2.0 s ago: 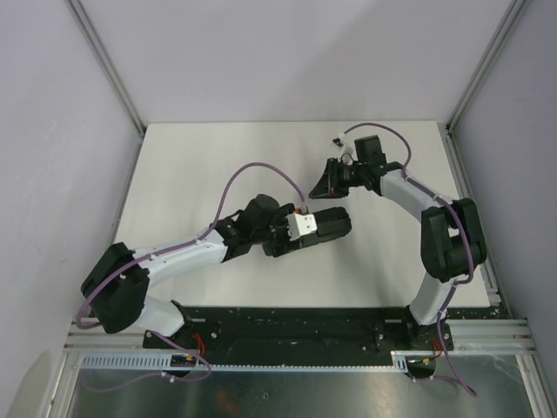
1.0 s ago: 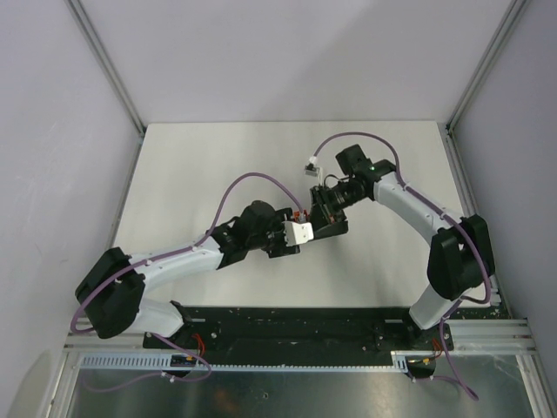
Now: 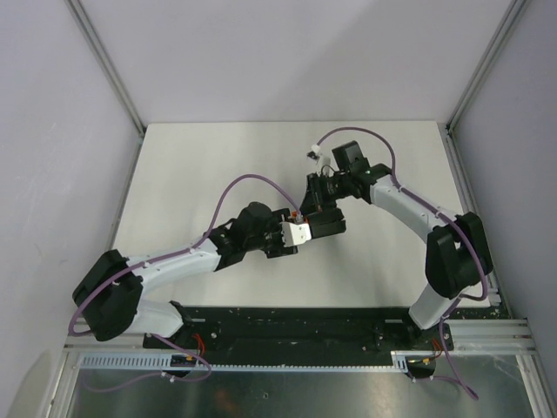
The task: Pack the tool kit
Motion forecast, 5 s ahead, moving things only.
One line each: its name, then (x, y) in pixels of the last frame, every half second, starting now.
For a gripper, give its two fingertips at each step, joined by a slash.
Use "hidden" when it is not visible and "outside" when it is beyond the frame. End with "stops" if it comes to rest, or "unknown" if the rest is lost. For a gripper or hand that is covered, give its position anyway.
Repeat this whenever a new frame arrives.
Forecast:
robot's right gripper: (298, 215)/(298, 215) (306, 233)/(307, 233) (316, 214)/(316, 213) (309, 238)/(310, 238) (303, 230)/(303, 230) (297, 215)/(298, 215) (293, 212)/(294, 212) (302, 177)/(303, 177) (287, 208)/(287, 208) (291, 212)/(292, 212) (293, 229)/(293, 229)

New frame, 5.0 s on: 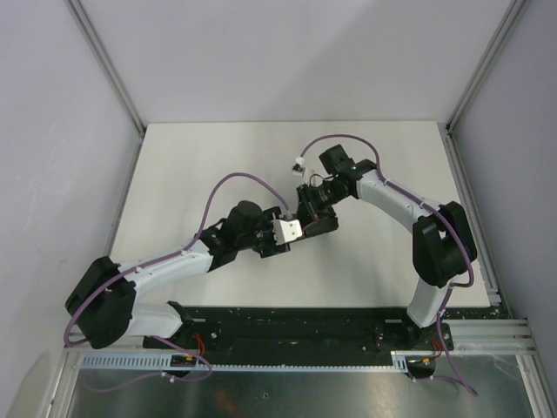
robot's right gripper: (293, 231)/(293, 231) (296, 216)/(296, 216) (292, 223)/(292, 223) (295, 222)/(295, 222) (288, 219)/(288, 219) (304, 205)/(305, 205) (293, 210)/(294, 209) (298, 214)/(298, 213) (303, 228)/(304, 227) (310, 221)/(310, 221) (304, 230)/(305, 230)

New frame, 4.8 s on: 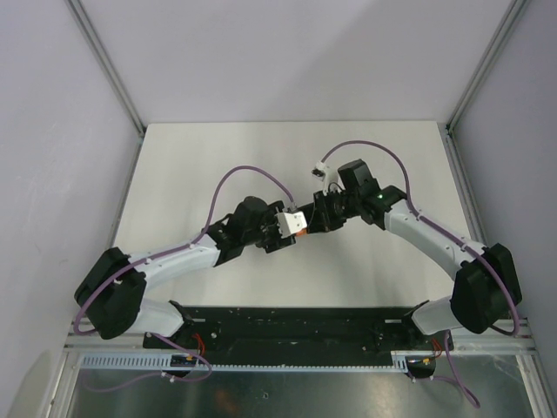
robot's left gripper: (280, 217)/(287, 238) (279, 218)/(287, 238) (279, 218)/(286, 238) (278, 217)/(285, 237) (278, 217)/(285, 238) (281, 220)/(287, 241) (285, 224)/(290, 245) stops
robot's right gripper: (307, 230)/(307, 230) (301, 226)/(301, 226) (297, 228)/(297, 228) (294, 224)/(294, 224) (294, 213)/(294, 213) (301, 191)/(301, 191) (308, 218)/(308, 218) (303, 230)/(303, 230) (305, 234)/(305, 234) (305, 231)/(305, 231) (306, 220)/(307, 220)

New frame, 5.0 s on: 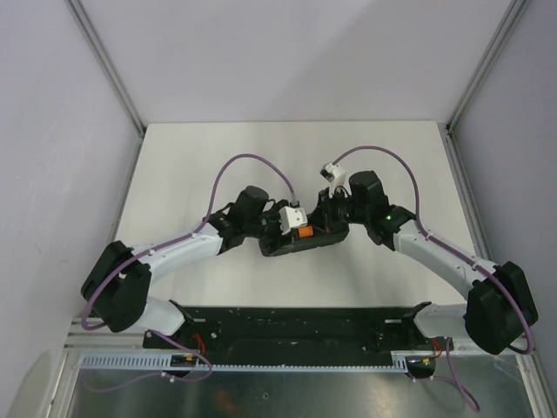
black tool case with orange tag: (304, 234) (304, 234) (304, 234) (304, 233) (304, 233) (304, 233) (303, 233) (300, 232) (296, 230) (302, 226) (308, 222)
robot's left gripper: (288, 225)/(293, 246) (288, 225)/(293, 245) (288, 224)/(293, 245) (288, 225)/(293, 246) (288, 225)/(293, 246) (288, 224)/(293, 245) (288, 225)/(294, 245) (288, 224)/(293, 245) (280, 223)/(289, 238) (295, 231)/(304, 234) (301, 224)/(310, 219)
robot's right gripper: (306, 220)/(306, 220) (303, 222)/(303, 222) (306, 215)/(306, 215) (301, 215)/(301, 215) (305, 216)/(306, 216) (304, 248)/(304, 248) (307, 229)/(307, 229) (306, 237)/(306, 237) (326, 212)/(326, 212) (335, 208)/(335, 208) (352, 221)/(368, 224)

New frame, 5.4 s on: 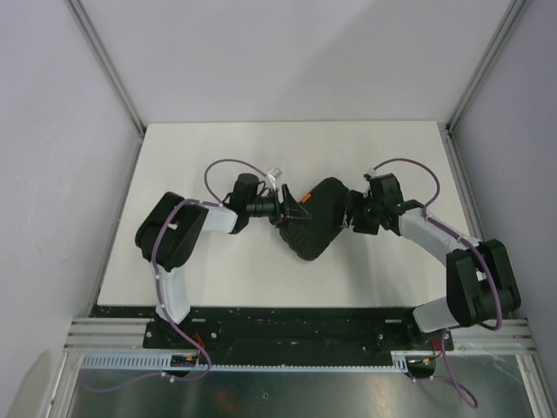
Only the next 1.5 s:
black tool case with orange tag: (314, 219) (309, 218) (304, 217) (303, 217)
robot's left gripper: (302, 222)/(310, 216) (295, 222)/(304, 216) (285, 231)/(300, 226) (245, 221)/(270, 217)
robot's right gripper: (336, 224)/(352, 229) (329, 216)/(338, 220) (325, 209)/(334, 213) (336, 203)/(348, 207)

